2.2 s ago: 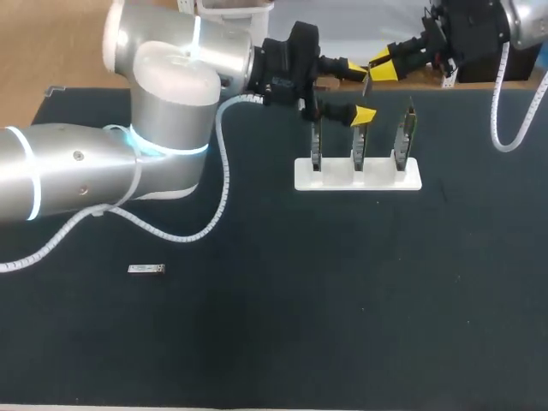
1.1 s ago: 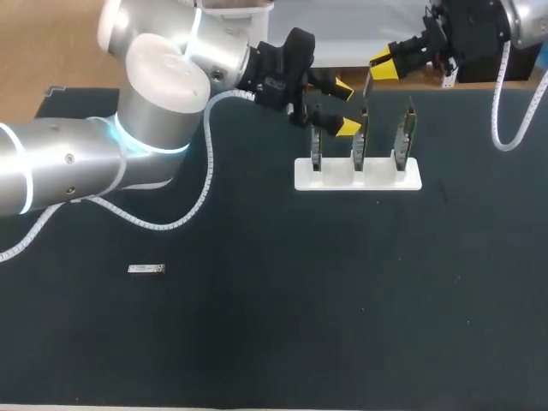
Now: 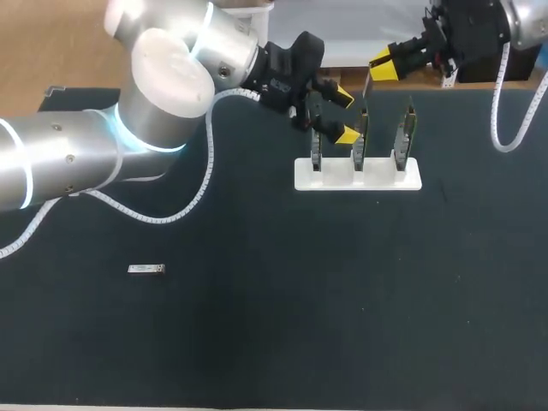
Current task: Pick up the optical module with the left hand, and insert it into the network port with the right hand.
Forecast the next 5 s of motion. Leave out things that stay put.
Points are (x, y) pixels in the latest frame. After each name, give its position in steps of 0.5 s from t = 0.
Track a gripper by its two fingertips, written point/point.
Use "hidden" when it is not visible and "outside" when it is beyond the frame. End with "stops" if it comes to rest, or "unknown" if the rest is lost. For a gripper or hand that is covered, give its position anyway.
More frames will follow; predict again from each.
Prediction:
silver optical module: (367, 82) (368, 83) (368, 83) (367, 84) (367, 88) (367, 91) (365, 96) (363, 99) stops
robot's right gripper: (372, 73)/(370, 68) (372, 73)/(371, 68) (373, 73)/(371, 68) (372, 73)/(371, 68) (371, 78)/(369, 72) (370, 81)/(368, 76) (368, 87)/(367, 82) (366, 89)/(364, 83) (364, 89)/(363, 83) (365, 91)/(364, 86) (365, 94)/(364, 89)

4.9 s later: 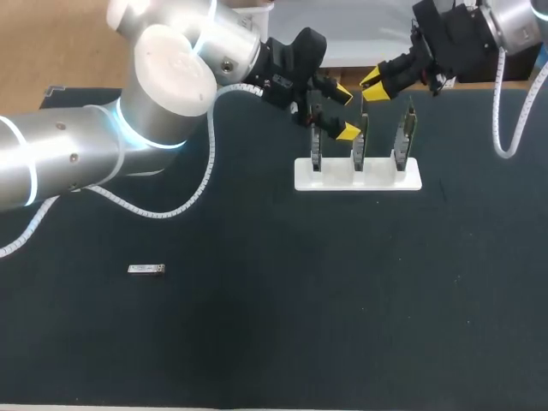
robot's right gripper: (364, 94)/(363, 88) (365, 97)/(364, 91) (365, 98)/(364, 93) (366, 105)/(362, 85) (371, 106)/(364, 71) (375, 97)/(369, 70) (372, 82)/(371, 81) (367, 80)/(367, 80) (366, 84)/(366, 84) (365, 89)/(365, 89) (364, 99)/(364, 99)

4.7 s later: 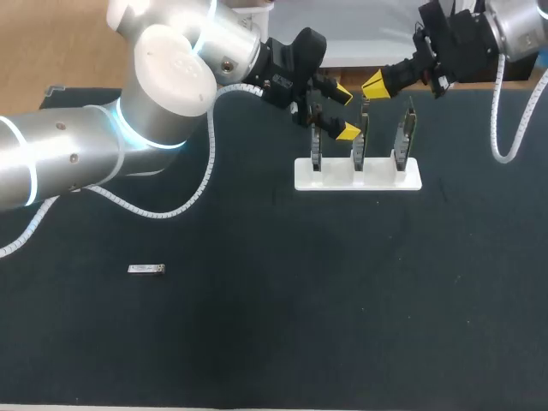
robot's right gripper: (365, 92)/(365, 92) (363, 100)/(363, 100) (363, 103)/(363, 102) (363, 106)/(363, 105) (361, 101)/(361, 101) (379, 82)/(379, 82) (413, 79)/(413, 79) (435, 91)/(435, 90) (436, 98)/(436, 97) (432, 101)/(432, 100) (430, 101)/(430, 100)

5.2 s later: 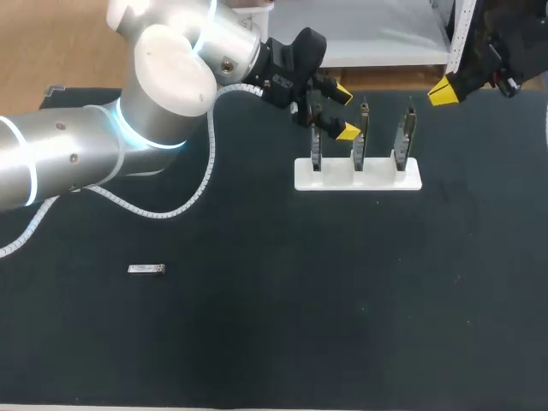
robot's left gripper: (349, 102)/(355, 133) (349, 102)/(355, 133) (349, 102)/(355, 133) (350, 98)/(357, 131) (343, 65)/(346, 105) (265, 76)/(270, 122) (169, 143)/(182, 191) (126, 216)/(135, 266) (126, 239)/(120, 288) (131, 241)/(127, 288) (135, 247)/(132, 294)
robot's right gripper: (430, 99)/(430, 99) (429, 102)/(425, 94) (434, 113)/(420, 85) stops

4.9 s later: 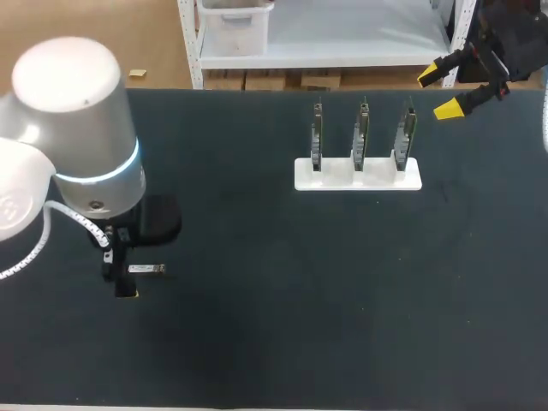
silver optical module: (146, 270) (146, 270) (146, 270) (147, 271) (158, 259) (173, 201) (195, 129) (241, 70) (299, 43) (353, 41) (384, 45)
robot's left gripper: (135, 246)/(132, 293) (137, 249)/(134, 295) (141, 255)/(137, 300) (141, 265)/(139, 289) (143, 269)/(143, 275) (164, 205)/(165, 210) (193, 124)/(196, 129) (240, 72)/(243, 77) (301, 44)/(303, 49) (354, 46)/(356, 51) (386, 52)/(388, 57)

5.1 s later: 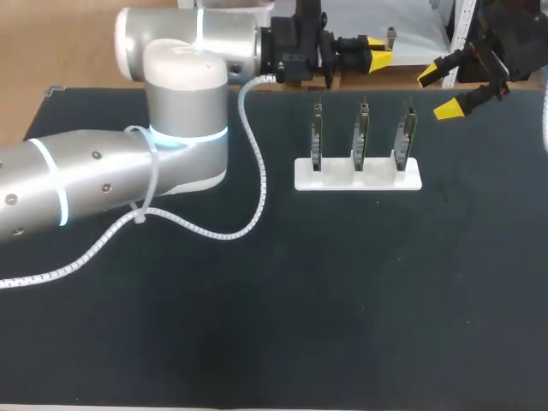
silver optical module: (389, 45) (407, 54) (416, 62) (424, 69) (426, 75) (422, 77) stops
robot's left gripper: (388, 52)/(390, 57) (407, 62)/(408, 67) (419, 68)/(420, 73) (424, 76)/(425, 81) (423, 81)/(425, 86) (420, 84)/(421, 88) stops

